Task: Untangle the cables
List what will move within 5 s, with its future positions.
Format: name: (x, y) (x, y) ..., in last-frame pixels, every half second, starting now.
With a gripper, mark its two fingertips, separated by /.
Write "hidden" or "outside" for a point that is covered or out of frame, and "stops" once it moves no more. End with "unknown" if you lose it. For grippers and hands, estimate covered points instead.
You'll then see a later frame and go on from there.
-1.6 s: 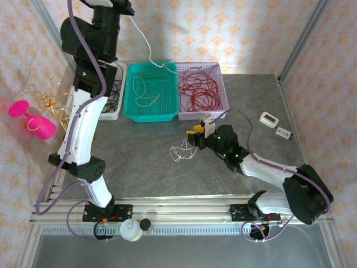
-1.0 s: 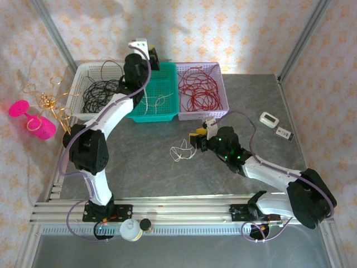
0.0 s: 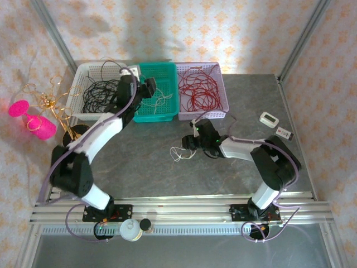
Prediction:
white cable: (183, 152) (182, 141) (181, 128) (182, 126) (183, 124) (185, 122) (178, 117) (171, 112) (165, 107) (161, 96) (154, 77)
white cable: (184, 151) (183, 141) (181, 127) (183, 125) (185, 124) (186, 122) (188, 123) (190, 125) stops
robot's left gripper: (138, 82)/(151, 80) (139, 113)/(151, 112) (160, 126)/(170, 130) (169, 127)/(177, 133) (174, 126)/(181, 133) (178, 127)/(183, 130) (181, 127)/(183, 128) (169, 117)/(169, 117) (138, 88)/(138, 88) (135, 67)/(135, 67) (131, 61)/(131, 61)
robot's right gripper: (184, 141)/(191, 140) (186, 143)/(186, 143) (185, 120)/(185, 120) (184, 117)/(184, 117) (182, 114)/(182, 114) (181, 112)/(182, 112) (181, 112)/(181, 112) (187, 112)/(187, 112) (201, 131)/(202, 131) (195, 134)/(195, 133) (194, 124)/(195, 125)

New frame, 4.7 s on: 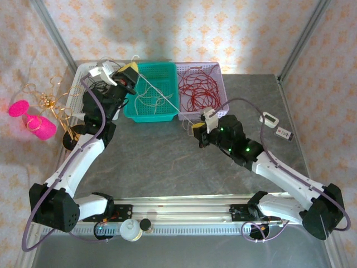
white cable: (159, 92) (154, 70) (158, 60) (154, 84) (152, 97) stops
white cable: (190, 127) (192, 127) (192, 127) (192, 127) (192, 127) (191, 121) (189, 114) (190, 115) (190, 112) (193, 109) (200, 117)
robot's left gripper: (133, 63)/(133, 63) (113, 43)/(113, 43) (131, 42)/(131, 42) (133, 58)/(133, 58) (133, 77)/(141, 74) (140, 84)/(152, 82) (173, 119)/(182, 124) (179, 116)/(186, 119) (181, 115)/(183, 116) (182, 118)/(182, 118) (194, 142)/(194, 142)
robot's right gripper: (193, 127)/(194, 127) (201, 128)/(204, 132) (206, 131)/(216, 132) (202, 132)/(210, 136) (196, 130)/(199, 132) (202, 125)/(202, 125) (205, 108)/(206, 108) (202, 107)/(203, 107) (202, 105)/(202, 105) (207, 97)/(208, 97) (213, 89)/(213, 90)

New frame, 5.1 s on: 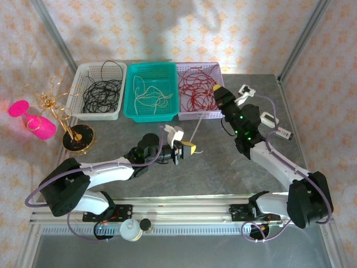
white cable: (201, 119) (198, 141) (195, 164) (191, 168) (191, 168) (190, 168) (189, 167) (194, 126) (192, 106) (200, 106) (183, 96)
robot's left gripper: (195, 146)/(195, 146) (191, 154)/(191, 154) (185, 157)/(185, 157) (179, 161)/(179, 161) (179, 161)/(179, 161) (178, 161)/(178, 161) (177, 161)/(177, 161) (170, 161)/(170, 161) (161, 147)/(161, 147) (165, 141)/(165, 141) (151, 85)/(151, 85)
robot's right gripper: (215, 86)/(216, 86) (222, 81)/(221, 82) (212, 70)/(216, 73) (208, 136)/(214, 137) (191, 159)/(199, 160) (187, 160)/(192, 160) (189, 158)/(189, 158) (219, 76)/(219, 76) (229, 57)/(229, 57) (248, 59)/(248, 59) (223, 39)/(227, 46)

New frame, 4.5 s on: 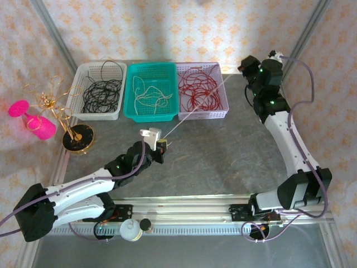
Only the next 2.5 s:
white cable: (200, 106) (183, 96) (166, 87) (156, 84) (154, 91) (153, 98)
robot's left gripper: (165, 141)/(165, 141) (151, 84)/(151, 84) (146, 42)/(146, 42) (139, 57)/(139, 57) (140, 82)/(154, 84) (114, 109)/(136, 107)
robot's right gripper: (247, 58)/(248, 58) (223, 39)/(227, 46) (219, 66)/(225, 71) (240, 106)/(249, 110) (247, 130)/(262, 134) (246, 121)/(264, 127)

